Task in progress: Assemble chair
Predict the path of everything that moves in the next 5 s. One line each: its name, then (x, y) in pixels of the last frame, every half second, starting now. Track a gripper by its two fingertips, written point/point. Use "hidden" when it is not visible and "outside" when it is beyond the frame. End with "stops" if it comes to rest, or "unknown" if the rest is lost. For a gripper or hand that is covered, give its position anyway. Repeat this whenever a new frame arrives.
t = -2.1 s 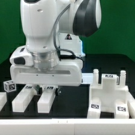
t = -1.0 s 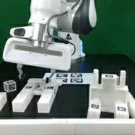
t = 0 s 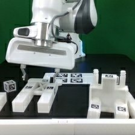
white chair backrest: (38, 93) (38, 93) (38, 93) (38, 93) (38, 93) (38, 93) (36, 93) (35, 93) (35, 93) (34, 93) (36, 93)
gripper: (27, 80)/(49, 83) (28, 82)/(49, 82) (37, 85)/(58, 85) (28, 90)/(51, 91) (28, 90)/(51, 91) (37, 92)/(59, 94) (33, 92)/(55, 94) (31, 93)/(53, 94) (31, 97)/(53, 98) (37, 98)/(57, 99) (42, 99)/(52, 99)

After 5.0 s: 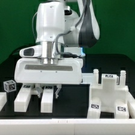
white chair backrest: (36, 93) (38, 90) (43, 79) (46, 71) (47, 67) (47, 67) (47, 67) (47, 66) (47, 64) (46, 61) (42, 62)
gripper: (42, 99)/(52, 99) (43, 92)/(53, 92) (50, 78)/(60, 77) (57, 74)/(66, 72) (54, 72)/(63, 70) (54, 72)/(63, 70) (55, 72)/(64, 71) (55, 68)/(64, 66) (53, 67)/(62, 65) (54, 65)/(63, 63) (48, 68)/(57, 66)

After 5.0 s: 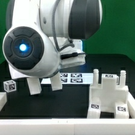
white chair backrest: (42, 62) (43, 63) (45, 62) (46, 63) (47, 62) (47, 62) (48, 63) stops
gripper: (48, 68)/(57, 66) (49, 69)/(58, 67) (52, 69)/(61, 67) (52, 69)/(61, 68) (53, 69)/(61, 67) (53, 70)/(61, 68) (53, 70)/(62, 68) (54, 69)/(62, 68) (54, 69)/(62, 68) (55, 70)/(64, 69) (54, 70)/(63, 70)

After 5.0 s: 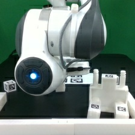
white chair backrest: (49, 62) (47, 61) (46, 61) (45, 60) stops
gripper: (54, 70)/(63, 70) (52, 70)/(60, 69) (52, 70)/(60, 69) (47, 71)/(65, 69) (47, 71)/(66, 69) (45, 73)/(65, 71) (43, 71)/(64, 69) (38, 71)/(59, 68) (34, 72)/(53, 67) (25, 71)/(40, 65) (22, 72)/(36, 66)

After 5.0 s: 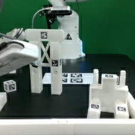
gripper: (22, 72)/(36, 66) (25, 70)/(38, 68) (25, 69)/(38, 68) (25, 69)/(37, 72) (25, 69)/(37, 72) (25, 69)/(37, 72) (24, 71)/(33, 74) (24, 73)/(27, 76) (27, 71)/(28, 78) (33, 71)/(36, 77) (37, 72)/(41, 79)

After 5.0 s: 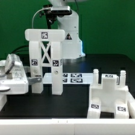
white chair backrest: (46, 60) (49, 59) (47, 57) (42, 45) (39, 43) (37, 48) (34, 57) (31, 64) (32, 70) (35, 76) (38, 83)
gripper: (37, 72)/(41, 79) (38, 74)/(39, 77) (38, 74)/(39, 77) (30, 58)/(33, 59) (28, 56)/(33, 57) (22, 53)/(28, 53) (13, 58)/(20, 57) (13, 59)/(22, 58) (21, 61)/(30, 62) (36, 65)/(45, 68) (30, 72)/(39, 76)

